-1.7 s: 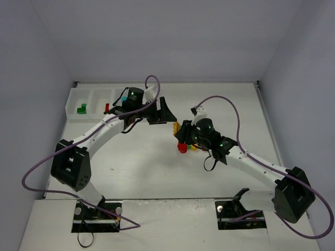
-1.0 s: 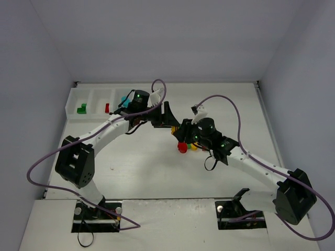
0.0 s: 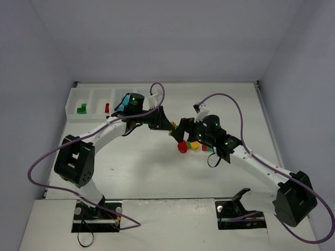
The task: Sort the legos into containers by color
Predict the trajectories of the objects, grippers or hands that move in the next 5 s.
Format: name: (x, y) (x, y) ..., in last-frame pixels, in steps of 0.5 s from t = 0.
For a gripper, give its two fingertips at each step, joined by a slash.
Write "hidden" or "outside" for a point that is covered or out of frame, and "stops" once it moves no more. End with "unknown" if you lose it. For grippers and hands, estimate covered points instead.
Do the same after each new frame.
yellow brick with black stripes: (172, 129) (162, 126) (158, 127) (158, 132) (159, 132) (159, 133) (158, 133) (149, 126) (144, 106) (146, 101) (146, 101)
wide green brick: (177, 130) (167, 128) (163, 130) (163, 135) (163, 135) (164, 136) (163, 136) (171, 140) (172, 140) (172, 140) (173, 136)
robot's left gripper: (171, 129)/(174, 129) (159, 122)/(162, 124) (158, 128)/(159, 132) (158, 130)/(159, 135) (160, 131)/(160, 135) (160, 131)/(161, 135) (158, 131)/(158, 135) (149, 124)/(150, 128) (139, 97)/(144, 99) (139, 97)/(148, 100) (148, 100)/(161, 99)
robot's right gripper: (171, 133)/(186, 130) (169, 135)/(178, 127) (165, 133)/(170, 123) (163, 139)/(167, 129) (162, 139)/(165, 130) (162, 138)/(164, 133) (163, 138)/(164, 133) (170, 142)/(172, 138) (171, 141)/(173, 137) (171, 141)/(173, 137) (172, 139)/(175, 134)

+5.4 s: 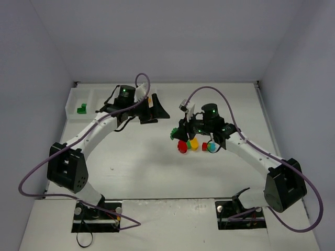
wide green brick: (174, 134) (173, 132) (173, 134) (174, 135) (174, 134) (174, 127) (172, 119) (171, 114) (169, 113) (158, 112) (85, 91)
robot's left gripper: (159, 122)/(170, 117) (165, 132)/(175, 128) (170, 135)/(180, 130) (175, 134)/(179, 132) (171, 135)/(181, 130) (157, 119)/(165, 120) (163, 119)/(167, 124) (171, 118)/(174, 123) (173, 119)/(175, 122) (166, 118)/(168, 120) (93, 102)/(98, 100)
robot's right gripper: (173, 135)/(176, 131) (172, 133)/(175, 129) (172, 134)/(175, 130) (173, 135)/(176, 131) (173, 135)/(176, 130) (173, 130)/(175, 128) (170, 118)/(171, 115) (170, 116)/(170, 113) (170, 115)/(170, 112) (173, 112)/(176, 104) (183, 109)/(191, 105)

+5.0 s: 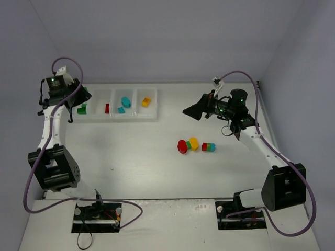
wide green brick: (85, 91) hidden (83, 100) stops
round red brick: (182, 146) (182, 146) (182, 146) (182, 146) (182, 146) (181, 146) (179, 146) (179, 146) (179, 146) (178, 144) (176, 139)
small square green brick: (188, 145) (188, 145) (188, 145) (188, 145) (188, 145) hidden (185, 145) (185, 145) hidden hidden (183, 139)
robot's left gripper: (86, 98)/(91, 96) (75, 104)/(84, 100) (80, 106)/(91, 100) (133, 121)/(146, 120) (142, 135)/(154, 135) (141, 134)/(153, 135) (138, 134)/(151, 135) (138, 137)/(150, 138) (139, 137)/(151, 138) (140, 138)/(152, 139) (147, 138)/(158, 138)
robot's right gripper: (183, 111)/(192, 106) (185, 116)/(194, 112) (188, 117)/(196, 115) (185, 133)/(196, 132) (188, 143)/(201, 143) (182, 146)/(195, 144) (174, 144)/(187, 141) (182, 139)/(196, 137) (184, 148)/(198, 145) (185, 149)/(196, 146) (185, 144)/(191, 142)

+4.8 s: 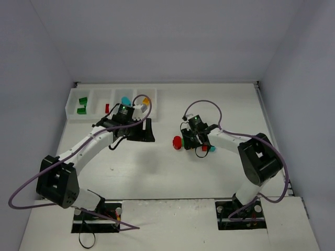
round red brick: (177, 143) (175, 132) (174, 131) (174, 131) (174, 130) (173, 129) (173, 130) (163, 127) (153, 129) (136, 133) (129, 135)
small square green brick: (183, 143) (182, 132) (181, 131) (181, 130) (181, 129) (180, 129) (180, 130) (170, 126) (159, 128) (143, 132) (136, 134)
rounded yellow brick: (190, 143) hidden hidden hidden (186, 129) (185, 128) (185, 129) (190, 128) (187, 125) (163, 104) (149, 101)
robot's left gripper: (142, 139)/(154, 139) (153, 136)/(164, 135) (166, 130)/(175, 128) (168, 131)/(176, 129) (171, 130)/(177, 128) (172, 129)/(176, 129) (171, 131)/(175, 130) (160, 127)/(164, 125) (149, 127)/(153, 125) (129, 135)/(134, 133) (124, 139)/(129, 137)
robot's right gripper: (186, 147)/(192, 145) (184, 137)/(190, 135) (183, 136)/(189, 134) (182, 135)/(188, 133) (182, 135)/(188, 132) (182, 134)/(188, 132) (181, 135)/(187, 133) (189, 132)/(196, 131) (187, 133)/(194, 132) (158, 107)/(164, 104) (143, 105)/(149, 102)

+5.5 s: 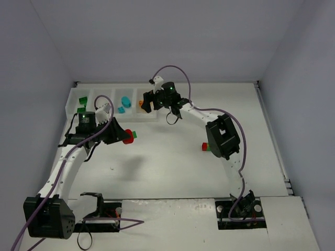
round red brick: (128, 136) (134, 125) (143, 120) (150, 125) (150, 126) (148, 127) (112, 110) (102, 105) hidden (105, 99) (105, 99)
small square green brick: (134, 135) (141, 125) (149, 121) (156, 126) hidden hidden hidden (169, 133) (167, 133) (161, 129) (162, 127)
robot's left gripper: (125, 137)/(129, 136) (128, 122)/(133, 122) (142, 119)/(146, 121) (148, 125)/(151, 127) (150, 124)/(153, 127) (148, 127)/(151, 129) (116, 112)/(121, 112) (96, 97)/(102, 96) (104, 99)/(116, 95) (154, 118)/(164, 118) (158, 127)/(166, 130)
robot's right gripper: (142, 107)/(153, 101) (159, 117)/(168, 107) (154, 134)/(163, 119) (154, 132)/(162, 118) (155, 131)/(158, 124) (161, 138)/(165, 131) (167, 138)/(171, 132) (168, 137)/(173, 131) (167, 138)/(172, 133) (161, 133)/(165, 127) (161, 133)/(165, 127)

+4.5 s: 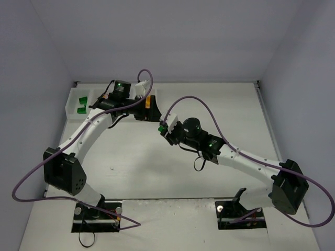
small square green brick: (161, 129) (162, 127) hidden (148, 123) (114, 110) hidden (77, 105) stops
red, green and blue brick stack: hidden hidden hidden hidden (209, 147) (209, 147) (209, 147) (209, 147) (207, 147) (193, 147) (188, 147)
robot's left gripper: (154, 119)/(164, 120) (158, 128)/(167, 131) (162, 130)/(166, 131) (151, 125)/(155, 126) (82, 101)/(87, 99) (73, 100)/(78, 97) (74, 99)/(84, 94) (134, 105)/(146, 105) (142, 130)/(155, 131) (141, 133)/(154, 133) (140, 135)/(152, 136)
robot's right gripper: (161, 133)/(165, 127) (161, 133)/(165, 127) (161, 134)/(165, 128) (160, 137)/(174, 121) (175, 128)/(191, 119) (187, 125)/(203, 121) (203, 122)/(219, 125) (206, 135)/(220, 141) (209, 143)/(215, 146) (192, 145)/(194, 147) (187, 138)/(200, 133)

